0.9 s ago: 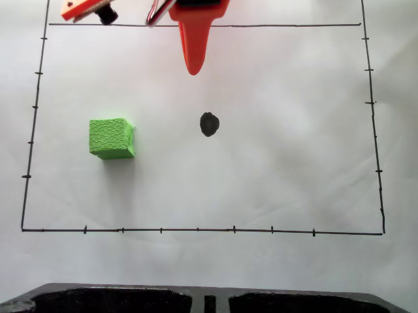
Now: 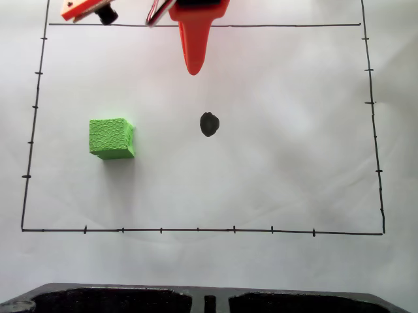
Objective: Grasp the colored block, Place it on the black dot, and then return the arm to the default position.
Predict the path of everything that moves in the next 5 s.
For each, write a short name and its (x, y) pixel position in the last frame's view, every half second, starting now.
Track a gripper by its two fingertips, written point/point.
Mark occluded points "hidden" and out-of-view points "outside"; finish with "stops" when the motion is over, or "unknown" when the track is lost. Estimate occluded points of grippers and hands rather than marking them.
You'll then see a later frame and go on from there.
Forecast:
green textured block: (112, 138) (112, 138) (112, 138) (112, 138) (112, 138) (112, 138) (112, 138) (113, 136) (113, 134) (121, 117) (168, 118)
orange robot gripper: (194, 74)/(194, 69) (179, 63)/(180, 59) (149, 58)/(150, 53) (92, 87)/(95, 64) (85, 131)/(87, 80) (85, 158)/(89, 87) (97, 174)/(99, 104) (102, 165)/(103, 112) (107, 155)/(108, 119) (115, 139)/(116, 102) (162, 141)/(160, 104)

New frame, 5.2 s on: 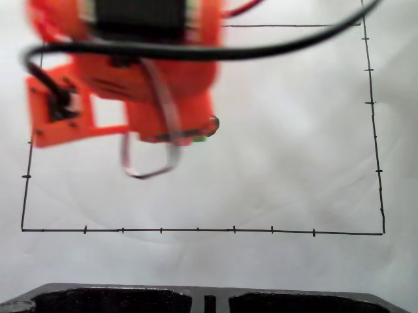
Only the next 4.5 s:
green textured block: (191, 121) hidden hidden (204, 121) stops
orange robot gripper: (185, 143)/(182, 106) (198, 144)/(192, 103) (207, 150)/(197, 95) (200, 112)/(189, 59) (174, 27)/(169, 4) (161, 32)/(162, 26) (181, 48)/(181, 44) (183, 55)/(184, 50) (186, 62)/(187, 57) (188, 67)/(189, 63)

